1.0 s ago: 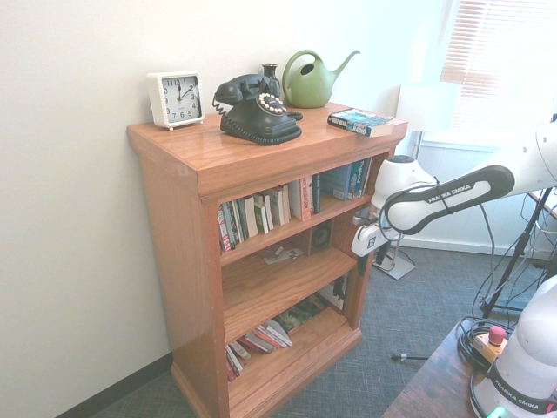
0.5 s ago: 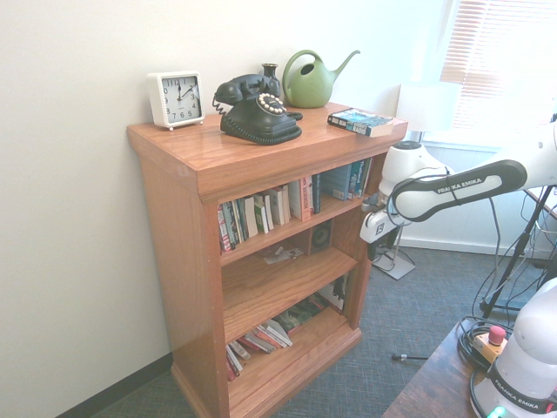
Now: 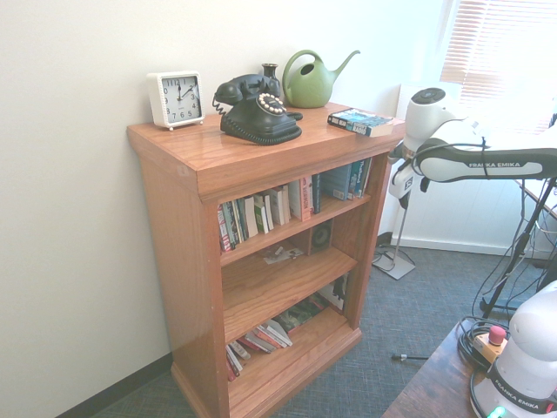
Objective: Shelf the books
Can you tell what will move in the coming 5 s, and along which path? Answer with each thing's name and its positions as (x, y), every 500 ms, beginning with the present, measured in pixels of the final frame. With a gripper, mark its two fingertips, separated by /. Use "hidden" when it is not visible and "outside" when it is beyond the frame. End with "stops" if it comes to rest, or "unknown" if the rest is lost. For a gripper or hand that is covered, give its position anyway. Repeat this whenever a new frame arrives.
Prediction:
blue paperback book: (366, 122) (366, 122) (366, 122) (366, 122) (366, 122) (366, 122) (366, 122) (367, 122) (367, 119) (374, 114) (380, 134)
robot gripper: (405, 209)/(423, 192) (395, 188)/(410, 168) (386, 167)/(396, 145) (376, 146)/(383, 122) (372, 137)/(378, 112) (373, 135)/(377, 112) (374, 133)/(377, 115) (374, 129)/(376, 122) (375, 127)/(377, 119) (378, 123)/(383, 116) (384, 142)/(390, 136)

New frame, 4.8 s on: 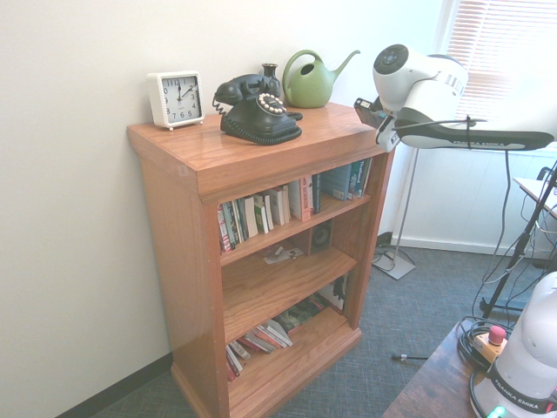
blue paperback book: (379, 116) (381, 162) (375, 196) (357, 194) (349, 197) (342, 197) (337, 194) (334, 191) (329, 190) (324, 189) (321, 188)
robot gripper: (383, 123)/(389, 118) (385, 170)/(392, 165) (380, 204)/(386, 199) (360, 202)/(367, 198) (352, 204)/(359, 200) (345, 203)/(352, 199) (340, 200)/(347, 196) (336, 197)/(343, 193) (330, 195)/(337, 190) (324, 194)/(331, 189) (319, 193)/(329, 188)

